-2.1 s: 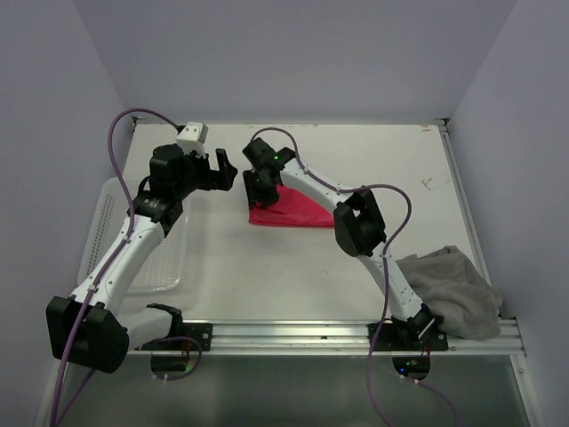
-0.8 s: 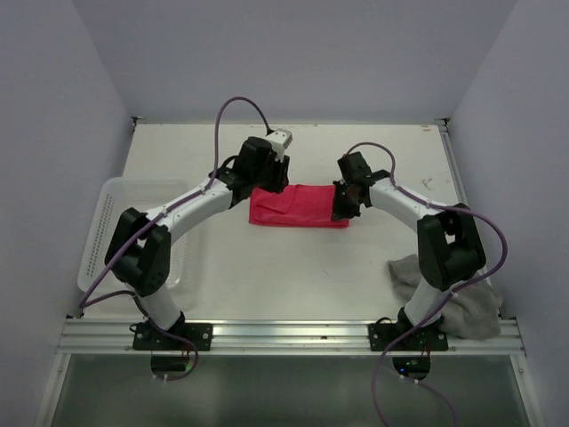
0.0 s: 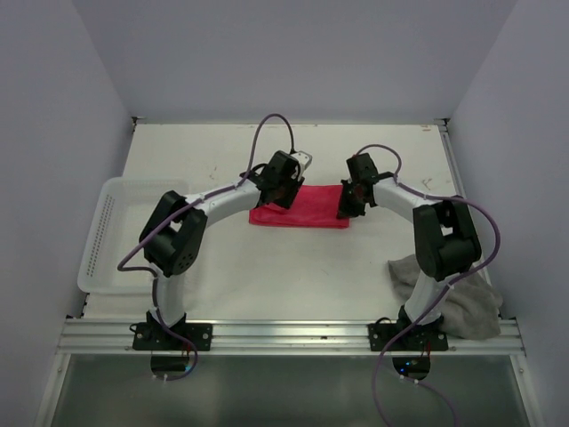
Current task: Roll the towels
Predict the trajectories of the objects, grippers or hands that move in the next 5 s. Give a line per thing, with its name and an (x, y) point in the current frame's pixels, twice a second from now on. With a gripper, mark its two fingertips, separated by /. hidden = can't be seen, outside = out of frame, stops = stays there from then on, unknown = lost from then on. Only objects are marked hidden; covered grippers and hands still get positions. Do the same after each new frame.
red towel: (299, 206) (299, 206) (299, 206) (299, 206) (299, 206) (298, 206) (297, 206) (296, 206) (296, 206) (291, 211) (289, 213)
robot's left gripper: (284, 198)/(291, 202) (281, 206)/(288, 210) (281, 211)/(286, 214) (280, 208)/(283, 210) (279, 194)/(282, 196) (268, 185)/(271, 187) (256, 172)/(272, 180) (264, 197)/(269, 199) (263, 217)/(263, 217) (254, 231)/(254, 231) (247, 218)/(252, 219)
robot's right gripper: (339, 216)/(339, 216) (338, 218)/(338, 218) (337, 218)/(337, 218) (337, 218)/(337, 218) (337, 218)/(337, 218) (337, 218)/(337, 218) (336, 218)/(336, 218) (333, 211)/(336, 212) (332, 201)/(335, 202) (333, 199)/(339, 200) (337, 218)/(347, 221)

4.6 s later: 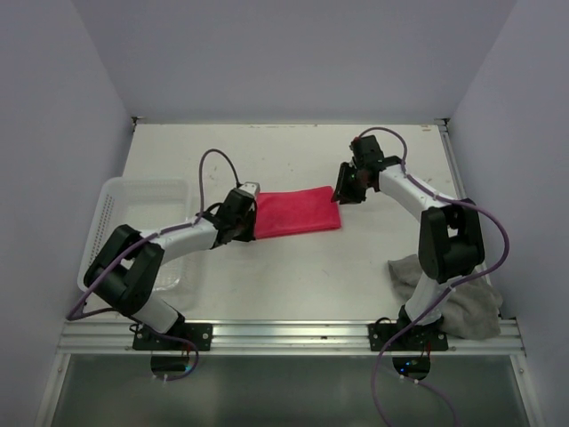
robot's left gripper: (252, 233)/(252, 233) (239, 203)/(261, 205) (228, 176)/(260, 176) (245, 178)/(275, 180) (296, 170)/(321, 172) (330, 191)/(351, 192) (322, 195)/(342, 194) (328, 197)/(343, 195) (330, 196)/(340, 196) (331, 198)/(335, 198) (337, 201)/(339, 201)
robot's right gripper: (333, 200)/(340, 202) (337, 217)/(346, 221) (335, 220)/(344, 225) (333, 222)/(340, 226) (333, 225)/(334, 226) (334, 227)/(335, 227) (337, 230)/(339, 231) stops

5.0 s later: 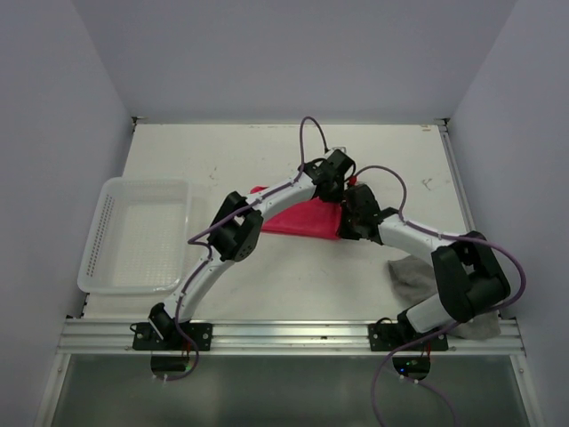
robot's left gripper: (337, 201)/(339, 201) (336, 201)/(337, 201) (336, 194)/(337, 194) (330, 194)/(331, 194) (324, 199)/(326, 199) (324, 199)/(325, 199) (322, 201)/(323, 201) (322, 201)/(323, 201) (322, 201)/(323, 201) (318, 200)/(324, 200) (308, 181)/(317, 181)
robot's right gripper: (338, 234)/(340, 234) (343, 232)/(345, 232) (343, 227)/(344, 227) (339, 228)/(340, 228) (333, 230)/(335, 230) (324, 232)/(326, 231) (320, 231)/(327, 231) (328, 226)/(341, 230) (324, 232)/(337, 236) (328, 234)/(330, 234) (341, 225)/(343, 225)

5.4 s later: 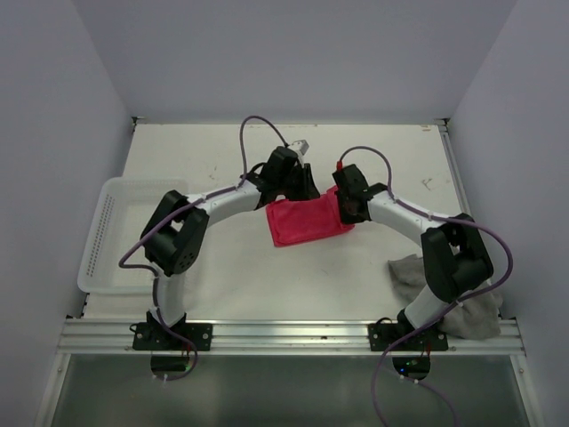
robot's left gripper: (313, 196)/(319, 196) (328, 209)/(330, 209) (331, 213)/(332, 213) (333, 212)/(334, 212) (333, 212)/(333, 212) (318, 207)/(321, 206) (320, 198)/(328, 196) (329, 205)/(339, 203) (335, 201)/(344, 199) (341, 205)/(341, 205) (341, 206)/(341, 206)
robot's right gripper: (348, 220)/(350, 220) (345, 222)/(347, 221) (344, 222)/(346, 222) (341, 224)/(343, 224) (335, 225)/(337, 224) (336, 226)/(338, 226) (336, 227)/(338, 226) (336, 227)/(339, 227) (336, 228)/(338, 228) (336, 228)/(341, 227) (340, 223)/(352, 224)

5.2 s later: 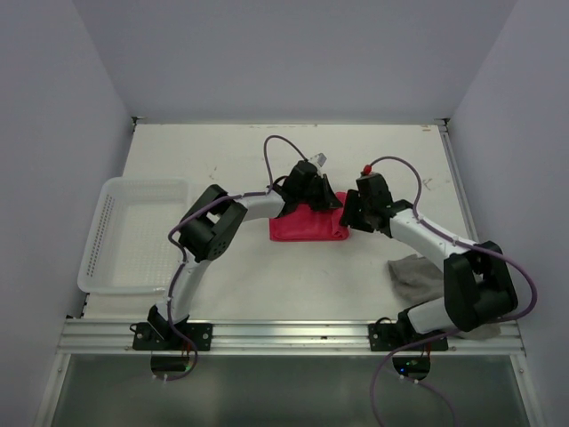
robot's left gripper: (341, 205)/(341, 205) (341, 206)/(341, 206) (327, 203)/(336, 201) (321, 197)/(331, 195) (329, 200)/(337, 199) (325, 205)/(329, 205) (320, 208)/(320, 208) (318, 208)/(318, 208) (318, 208)/(318, 208) (316, 207)/(317, 207) (304, 184)/(309, 183)
robot's right gripper: (340, 222)/(353, 225) (337, 226)/(345, 229) (342, 226)/(344, 226) (340, 225)/(342, 226) (338, 227)/(340, 227) (333, 229)/(335, 229) (330, 229)/(332, 229) (319, 223)/(336, 222) (326, 228)/(341, 233) (331, 233)/(332, 234) (333, 227)/(334, 227)

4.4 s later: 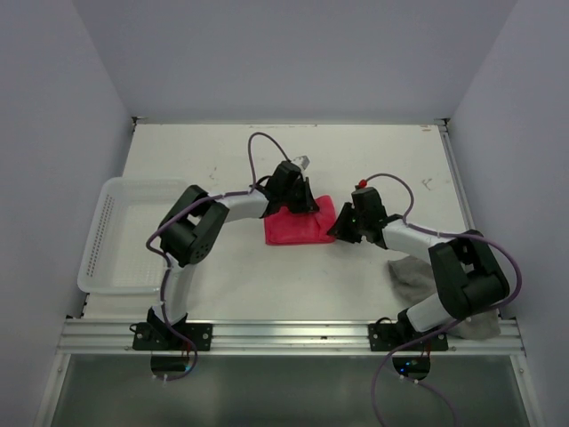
robot's left gripper: (317, 208)/(317, 208) (304, 185)/(309, 184) (305, 190)/(310, 189) (312, 193)/(316, 192) (318, 203)/(321, 202) (320, 209)/(322, 208) (319, 209)/(320, 208) (316, 209)/(317, 209) (312, 210)/(314, 209) (302, 202)/(305, 202) (294, 213)/(297, 213)
robot's right gripper: (329, 233)/(333, 234) (334, 229)/(335, 229) (331, 231)/(332, 230) (330, 231)/(331, 230) (326, 234)/(327, 234) (327, 234)/(328, 234) (320, 228)/(339, 229) (323, 222)/(339, 227) (325, 225)/(327, 225) (321, 224)/(324, 224) (316, 226)/(320, 226)

